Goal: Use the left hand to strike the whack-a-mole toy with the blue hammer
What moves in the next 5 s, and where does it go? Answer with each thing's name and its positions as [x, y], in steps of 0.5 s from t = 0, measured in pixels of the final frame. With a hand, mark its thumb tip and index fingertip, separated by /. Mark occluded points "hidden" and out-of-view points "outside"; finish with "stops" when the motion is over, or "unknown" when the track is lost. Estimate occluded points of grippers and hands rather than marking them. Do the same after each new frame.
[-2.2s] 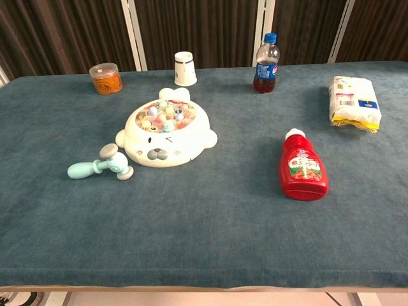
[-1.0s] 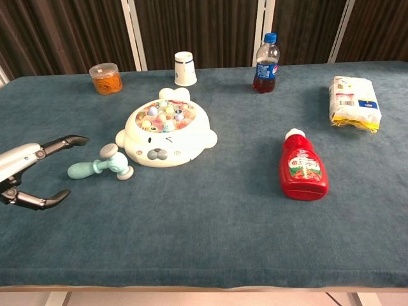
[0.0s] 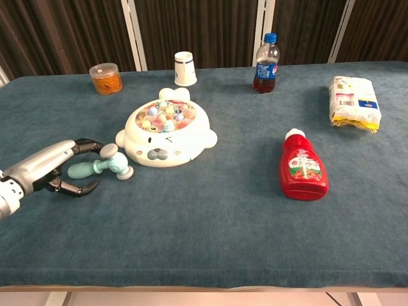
light blue toy hammer: [104, 165] [104, 165] [103, 166] [103, 167] [102, 166] [99, 159] [85, 140] [82, 109] [105, 91] [136, 90] [141, 102]
left robot hand: [99, 181]/[105, 149] [100, 177]/[103, 158] [100, 175]/[104, 158] [102, 173]/[104, 158] [102, 170]/[102, 160] [102, 163]/[101, 151] [89, 142]/[89, 131] [88, 111]/[84, 101] [112, 93]/[108, 84] [142, 91]/[139, 83] [148, 104]/[144, 96]

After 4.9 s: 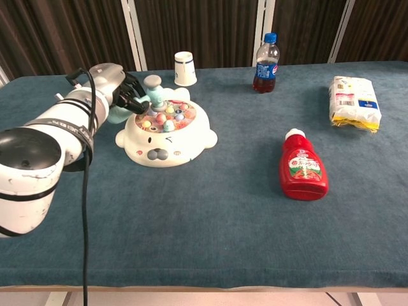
light blue toy hammer: [141, 101] [142, 105] [147, 110] [147, 103] [138, 99] [136, 99] [136, 105] [131, 106] [106, 132] [92, 156] [93, 163]
left robot hand: [147, 103]/[144, 95] [149, 107]/[145, 99] [152, 112]/[149, 104] [154, 107]/[149, 96] [145, 101]/[142, 92] [143, 102]/[140, 93] [144, 108]/[140, 99] [139, 110]/[135, 99] [114, 136]/[113, 123] [100, 161]/[101, 147] [100, 168]/[101, 155]

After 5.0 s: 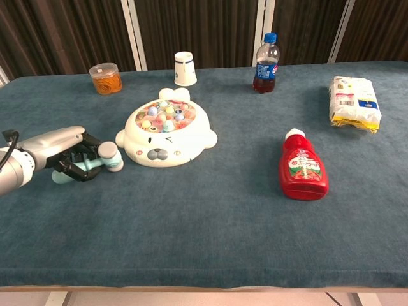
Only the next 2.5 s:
left robot hand: [100, 168]/[101, 155] [98, 168]/[100, 155] [96, 167]/[108, 147] [96, 165]/[109, 138] [94, 165]/[108, 137] [87, 159]/[101, 122]

